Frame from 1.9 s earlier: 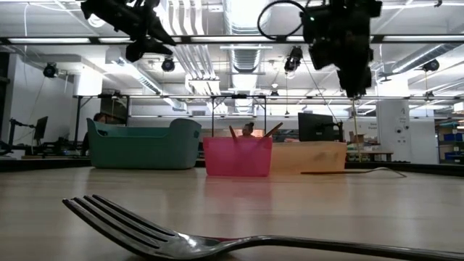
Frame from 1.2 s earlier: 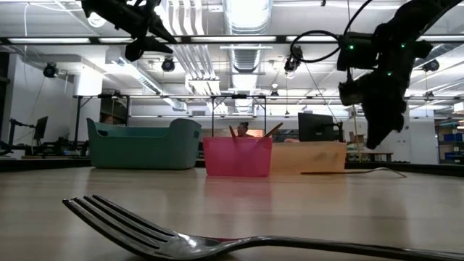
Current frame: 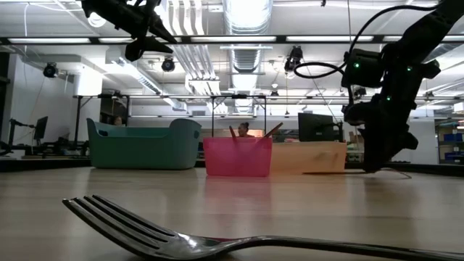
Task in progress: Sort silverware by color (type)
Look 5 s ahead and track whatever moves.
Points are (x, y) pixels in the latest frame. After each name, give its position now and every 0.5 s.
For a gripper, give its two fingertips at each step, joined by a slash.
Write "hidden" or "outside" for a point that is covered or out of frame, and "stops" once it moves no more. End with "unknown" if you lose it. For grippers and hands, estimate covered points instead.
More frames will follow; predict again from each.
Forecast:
gold fork: (358, 173) (362, 173) (362, 173) (363, 173) (370, 173) (361, 161) (356, 111) (310, 52) (272, 39) (253, 54) (241, 63)
robot's left gripper: (172, 50)/(176, 43) (172, 51)/(176, 43) (172, 51)/(176, 43) (172, 50)/(176, 43) (174, 47)/(177, 40) (175, 45)/(178, 38) (183, 32)/(186, 25) (199, 19)/(200, 13) (208, 20)/(208, 10) (217, 47)/(216, 34) (223, 65)/(224, 54)
robot's right gripper: (368, 172)/(371, 173) (365, 168)/(372, 173) (357, 159)/(364, 163) (379, 176)/(385, 178) (380, 180)/(382, 181) (368, 170)/(368, 170) (362, 116)/(362, 116) (327, 38)/(327, 38) (267, 46)/(267, 46) (252, 62)/(252, 62) (253, 65)/(253, 65)

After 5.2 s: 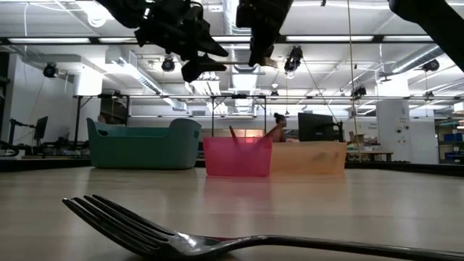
gold fork: (240, 63) (239, 63) (238, 61) (222, 38) (205, 15) hidden hidden hidden hidden hidden hidden
robot's left gripper: (225, 67)/(226, 56) (225, 68)/(226, 60) (223, 64)/(223, 63) (219, 54)/(219, 54) (205, 25)/(205, 25) outside outside outside outside outside outside
robot's right gripper: (251, 65)/(251, 65) (251, 65)/(251, 65) (247, 64)/(247, 65) (236, 43)/(238, 47) outside outside outside outside outside outside/(188, 8) (188, 1)/(189, 9)

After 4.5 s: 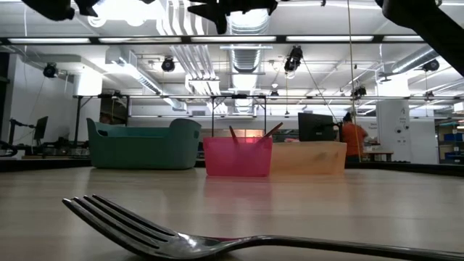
gold fork: hidden hidden hidden hidden hidden hidden (175, 29) (176, 36) (178, 45) (182, 50) (183, 53)
robot's left gripper: outside outside outside outside outside outside (158, 27)/(158, 27) (158, 32)/(158, 32) (164, 49)/(164, 49) (170, 46)/(170, 46) (171, 50)/(171, 50)
robot's right gripper: outside/(188, 8) (188, 1)/(189, 9) (188, 1)/(189, 9) (187, 1)/(188, 9) (187, 1)/(188, 9) (209, 16)/(211, 23) (213, 22)/(216, 29) (206, 31)/(212, 43) (196, 45)/(202, 59) (191, 60)/(198, 73) (191, 60)/(196, 70)

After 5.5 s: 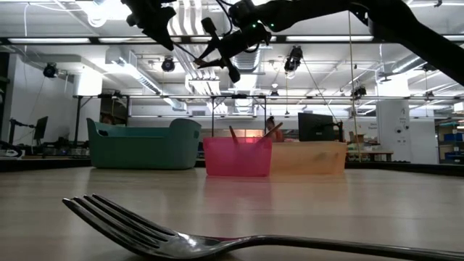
gold fork: (183, 50) (179, 56) (130, 127) (101, 169) (101, 169) (101, 169) (101, 169) (99, 169) (93, 171) stops
robot's left gripper: (172, 48)/(172, 48) (172, 46)/(176, 46) (165, 28)/(171, 25) (144, 54)/(149, 47) (96, 125)/(100, 121) (104, 149)/(106, 149) (96, 163)/(98, 164) (99, 169)/(102, 170) (93, 164)/(92, 160) (115, 147)/(118, 143) (114, 151)/(120, 148)
robot's right gripper: (194, 64)/(195, 67) (191, 56)/(192, 57) (199, 37)/(200, 38) (212, 47)/(213, 48) (215, 51)/(216, 51) (214, 49)/(215, 50) (213, 39)/(214, 40) (214, 39)/(214, 40) (213, 39)/(214, 40) (216, 40)/(217, 41) (225, 53)/(225, 53)

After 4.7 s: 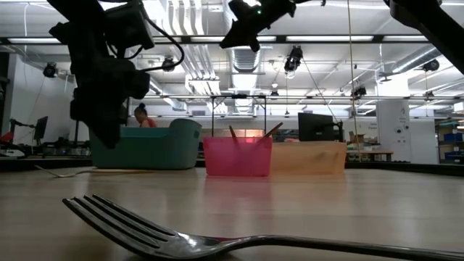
robot's left gripper: (112, 148)/(116, 144) (111, 159)/(117, 157) (99, 181)/(100, 184) (99, 169)/(94, 168) (126, 97)/(125, 90) (96, 71)/(94, 60) (7, 116)/outside (20, 155)/(14, 150) (60, 148)/(60, 144) (53, 176)/(56, 175) (72, 156)/(76, 153)
robot's right gripper: (220, 46)/(220, 46) (224, 51)/(224, 51) (214, 17)/(215, 18) outside (237, 8)/(238, 9) (203, 59)/(203, 60) (167, 117)/(168, 117) (141, 138)/(142, 138) (126, 175)/(127, 174) (127, 172)/(128, 173) (130, 167)/(131, 168)

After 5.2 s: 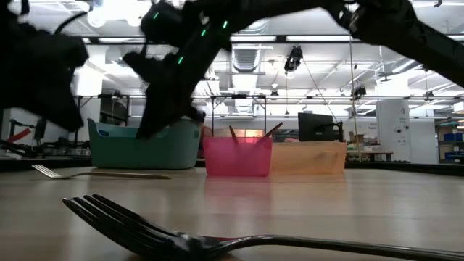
robot's left gripper: (76, 133)/(81, 130) (107, 94)/(119, 86) (166, 109)/(179, 105) (145, 130)/(163, 128) (127, 180)/(151, 177) (80, 169)/(94, 175) (116, 125)/(139, 124) (102, 45)/(108, 31) (121, 106)/(117, 101) (104, 166)/(96, 163) (107, 181)/(98, 180)
robot's right gripper: (140, 135)/(141, 136) (232, 68)/(233, 68) (258, 40)/(258, 41) (259, 41)/(259, 42) (263, 45)/(263, 46) (266, 46)/(266, 47) (265, 47)/(265, 47) (262, 45)/(262, 46) (266, 46)/(266, 47) (267, 49)/(267, 50) (267, 52)/(268, 53)

